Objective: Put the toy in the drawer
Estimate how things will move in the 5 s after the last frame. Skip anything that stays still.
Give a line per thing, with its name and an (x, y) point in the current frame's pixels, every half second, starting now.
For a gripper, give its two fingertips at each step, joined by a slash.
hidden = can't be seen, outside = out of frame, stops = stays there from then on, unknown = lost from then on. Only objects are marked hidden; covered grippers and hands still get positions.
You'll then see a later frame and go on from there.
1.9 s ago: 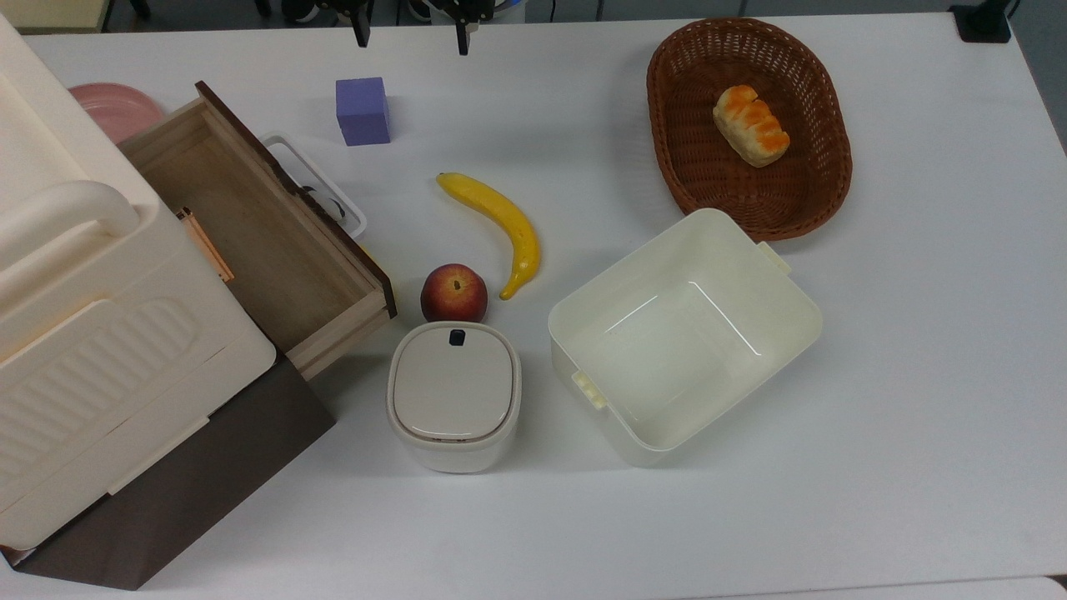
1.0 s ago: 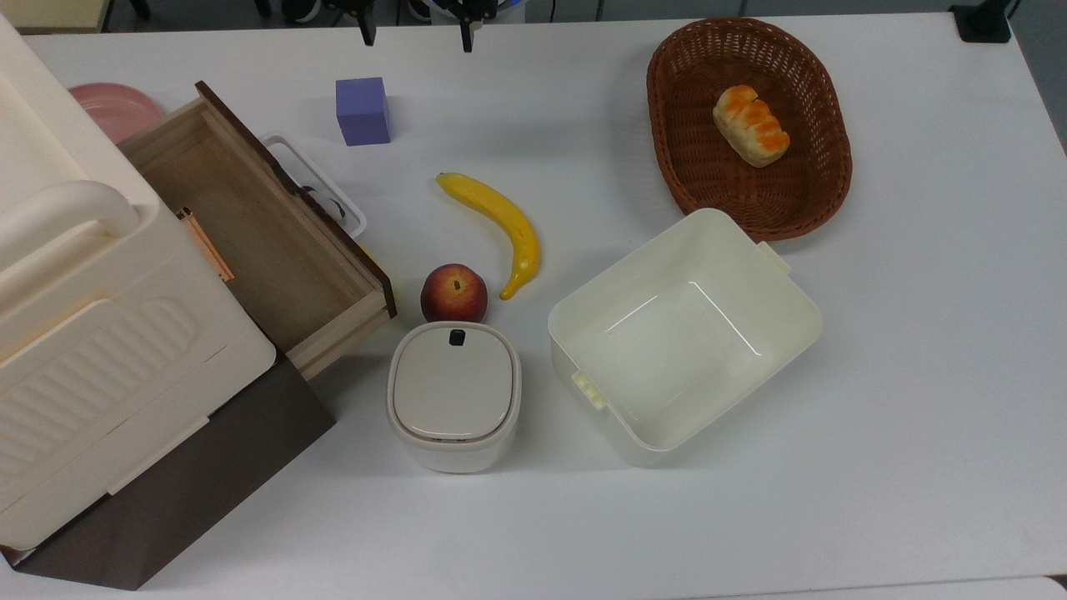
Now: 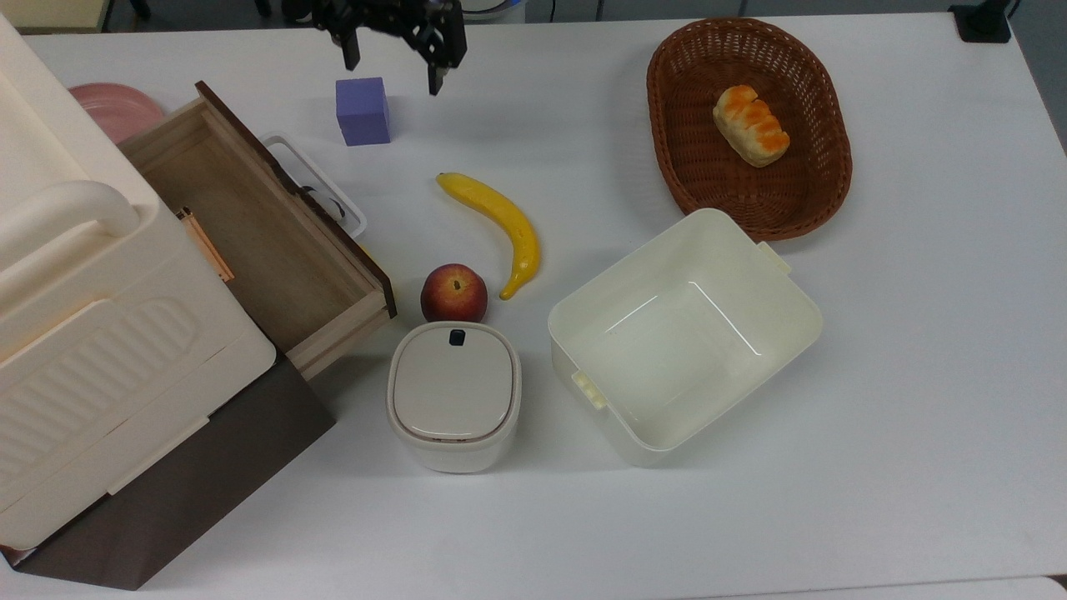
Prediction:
gripper: (355, 67)/(431, 89) (345, 86)/(418, 111) (320, 120)/(395, 137) (314, 149)/(388, 158) (312, 154)/(387, 161) (312, 156)/(387, 163) (327, 157)/(402, 162) (341, 156)/(415, 158) (344, 170)/(414, 167) (315, 180)/(385, 178) (308, 182)/(378, 180)

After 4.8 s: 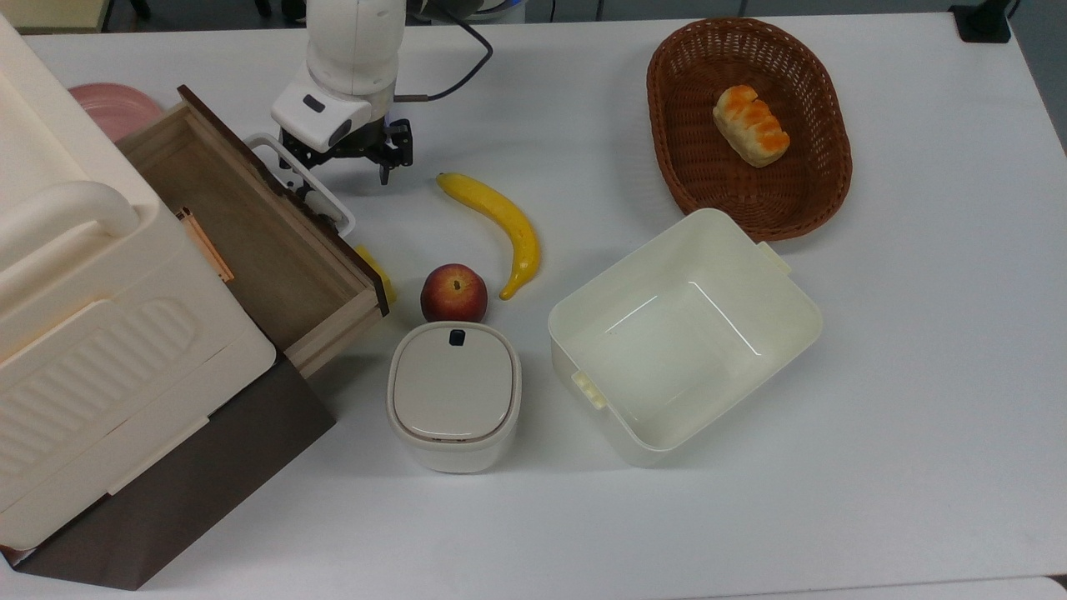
gripper: (309, 182)/(380, 180) (304, 187)/(376, 185) (307, 196)/(377, 193) (305, 198)/(375, 195) (301, 203)/(371, 199) (301, 211)/(370, 206) (292, 213)/(360, 201) (306, 214)/(339, 208) (307, 214)/(338, 209) (288, 212)/(356, 200) (280, 205)/(347, 194)

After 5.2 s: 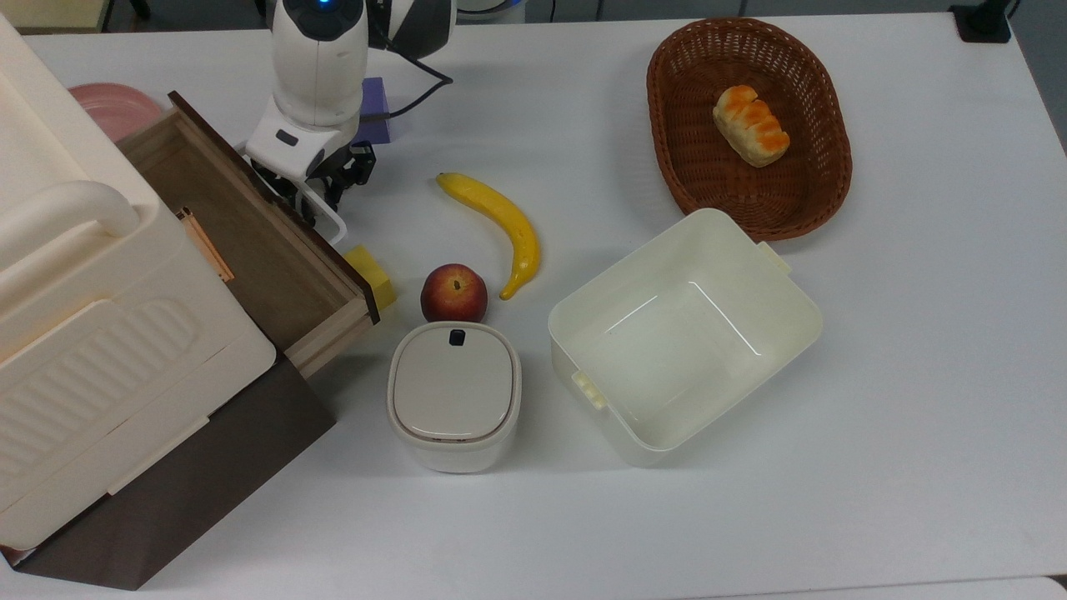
black and white panda toy: (313, 200) (318, 202) (365, 213) (406, 213) (413, 203) (353, 191) (250, 176) (209, 172) (212, 189) (213, 207) (199, 205)
gripper: (290, 206)/(335, 199) (299, 206)/(328, 202) (351, 220)/(380, 216) (398, 229)/(431, 227) (403, 219)/(440, 218) (341, 209)/(382, 211) (227, 191)/(268, 194) (192, 190)/(232, 192) (196, 194)/(239, 195) (172, 186)/(259, 188) (220, 142)/(311, 140)

